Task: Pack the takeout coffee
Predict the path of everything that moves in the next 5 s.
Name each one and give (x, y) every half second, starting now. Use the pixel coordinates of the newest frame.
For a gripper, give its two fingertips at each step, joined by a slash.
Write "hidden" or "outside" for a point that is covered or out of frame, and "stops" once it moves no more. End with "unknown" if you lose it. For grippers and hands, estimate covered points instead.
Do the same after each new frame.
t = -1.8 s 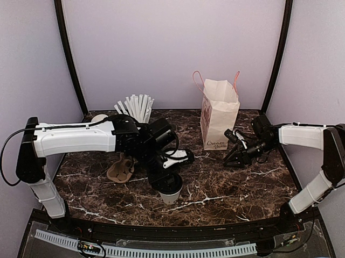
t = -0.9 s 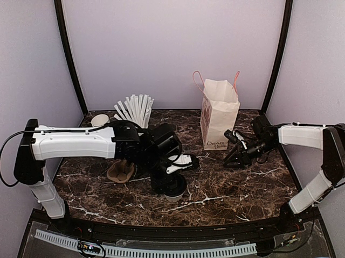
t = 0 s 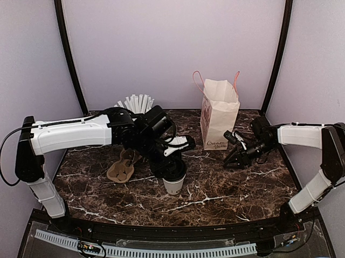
robot's left gripper: (172, 160)/(177, 176) (172, 162)/(177, 178) (171, 163)/(176, 179) (171, 164)/(176, 179) (172, 164)/(177, 179) (177, 164)/(182, 178) stops
robot's right gripper: (224, 167)/(225, 162) (224, 167)/(225, 162) (224, 167)/(225, 162) (224, 167)/(225, 163) (219, 166)/(220, 162) (200, 170)/(200, 171) (193, 167)/(194, 169) (193, 167)/(194, 168) (192, 167)/(193, 168) stops

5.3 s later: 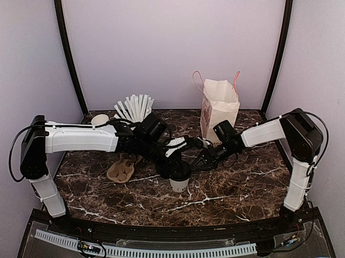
white paper cup: (180, 180) (177, 180) (176, 179) (175, 179) (175, 183) (175, 185) (157, 188) (150, 194) (147, 200) (148, 204) (151, 206)
black cup lid: (179, 170) (179, 169) (180, 167) (179, 167) (178, 171) (177, 173) (170, 184) (166, 193) (164, 199) (165, 200) (167, 201)
robot's left gripper: (179, 165)/(183, 178) (178, 162)/(184, 175) (178, 156)/(186, 170) (177, 155)/(186, 168) (175, 161)/(185, 172) (174, 164)/(184, 176) (170, 152)/(180, 164) (162, 163)/(174, 174) (150, 188)/(159, 207) (150, 190)/(156, 209) (149, 193)/(158, 214)
robot's right gripper: (191, 169)/(191, 171) (190, 166)/(192, 166) (192, 165)/(194, 164) (193, 166)/(195, 165) (188, 161)/(192, 161) (182, 172)/(186, 171) (181, 176)/(187, 173) (182, 176)/(187, 172) (196, 166)/(200, 162) (199, 169)/(203, 163) (199, 169)/(202, 164)

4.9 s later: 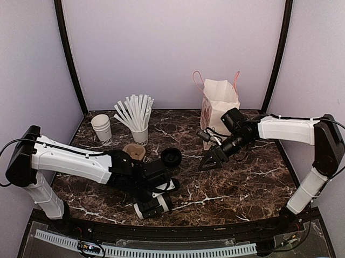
white paper cup: (151, 206) (156, 201) (170, 189) (186, 174) (188, 174) (188, 175) (188, 176) (184, 181) (183, 181) (174, 184) (178, 182)
black cup lid: (168, 202) (173, 196) (183, 182) (194, 164) (195, 165) (194, 167) (193, 167) (189, 172) (188, 173) (172, 178) (178, 173)
robot's left gripper: (150, 193)/(159, 213) (154, 193)/(163, 211) (169, 173)/(180, 189) (183, 163)/(195, 178) (186, 165)/(197, 180) (186, 167)/(197, 181) (185, 166)/(197, 181) (179, 169)/(191, 185) (163, 167)/(176, 184) (157, 162)/(171, 168) (160, 167)/(172, 171)
robot's right gripper: (199, 169)/(202, 163) (199, 170)/(202, 164) (205, 160)/(208, 156) (202, 161)/(206, 154) (195, 167)/(198, 154) (192, 173)/(195, 159) (191, 173)/(194, 160) (188, 177)/(190, 163) (187, 180)/(189, 165) (183, 177)/(185, 158) (192, 168)/(195, 156)

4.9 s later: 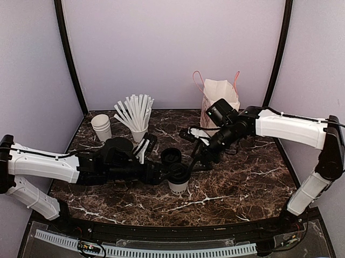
white paper cup: (178, 182) (179, 182) (179, 181) (179, 181) (179, 179) (177, 177) (174, 177) (171, 177) (165, 181) (160, 184) (160, 184)
black cup lid: (178, 173) (179, 173) (179, 173) (179, 172) (181, 171) (181, 171) (175, 168) (170, 168) (164, 172) (159, 175) (159, 175)
robot's left gripper: (159, 166)/(172, 171) (164, 170)/(174, 172) (168, 173)/(176, 173) (169, 172)/(175, 171) (168, 169)/(175, 168) (171, 160)/(180, 160) (169, 153)/(180, 156) (172, 157)/(180, 164) (158, 163)/(166, 165) (142, 169)/(154, 169) (147, 158)/(156, 160)
robot's right gripper: (190, 170)/(193, 157) (194, 169)/(196, 166) (191, 172)/(193, 172) (192, 175)/(193, 176) (191, 169)/(193, 169) (191, 164)/(193, 162) (191, 163)/(194, 161) (199, 167)/(202, 162) (195, 174)/(197, 168) (189, 181)/(191, 176) (172, 179)/(175, 177)

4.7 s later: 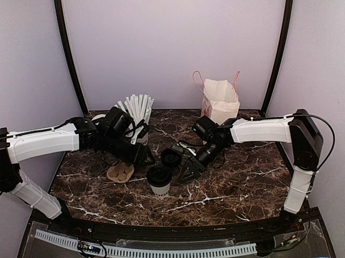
white paper cup: (160, 184) (160, 183) (160, 183) (158, 184) (156, 185) (155, 186) (160, 191) (159, 192) (159, 192) (160, 191) (161, 190)
black cup lid: (159, 175) (159, 175) (158, 175) (157, 175) (154, 177) (151, 179) (160, 183) (158, 184) (157, 184) (158, 183) (160, 182)
robot's left gripper: (143, 160)/(154, 162) (150, 162)/(156, 163) (151, 165)/(156, 166) (150, 167)/(154, 167) (149, 169)/(152, 169) (140, 171)/(144, 171) (136, 170)/(141, 169) (137, 180)/(143, 179) (140, 196)/(146, 194) (145, 197)/(150, 195) (145, 192)/(150, 190)
robot's right gripper: (179, 181)/(182, 178) (170, 179)/(174, 178) (169, 180)/(173, 180) (169, 180)/(174, 180) (169, 181)/(174, 180) (176, 167)/(182, 160) (179, 164)/(185, 157) (182, 169)/(185, 164) (176, 174)/(178, 172) (172, 174)/(173, 174) (171, 174)/(173, 174)

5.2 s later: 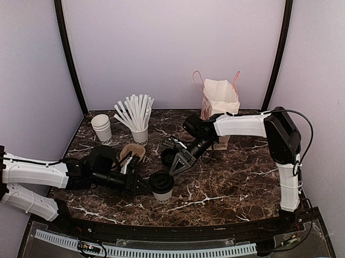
white paper cup: (162, 190) (164, 191) (164, 190) (163, 187) (163, 187) (163, 187) (164, 187) (164, 188) (169, 186) (197, 171) (244, 154)
black cup lid: (161, 182) (163, 183) (164, 182) (163, 179) (163, 178) (163, 179) (163, 179) (163, 179) (168, 178) (198, 162) (246, 144)
robot's left gripper: (147, 191)/(152, 189) (152, 196)/(154, 195) (153, 191)/(156, 190) (141, 169)/(149, 170) (126, 147)/(143, 150) (116, 145)/(133, 147) (116, 148)/(132, 149) (116, 149)/(132, 150) (117, 149)/(133, 151) (120, 145)/(137, 147) (128, 142)/(144, 145)
robot's right gripper: (171, 174)/(173, 174) (172, 177)/(174, 178) (172, 175)/(175, 175) (180, 157)/(183, 154) (167, 168)/(168, 150) (164, 184)/(162, 165) (163, 187)/(161, 168) (164, 188)/(161, 169) (164, 187)/(162, 170) (194, 167)/(195, 151) (247, 145)/(254, 135)

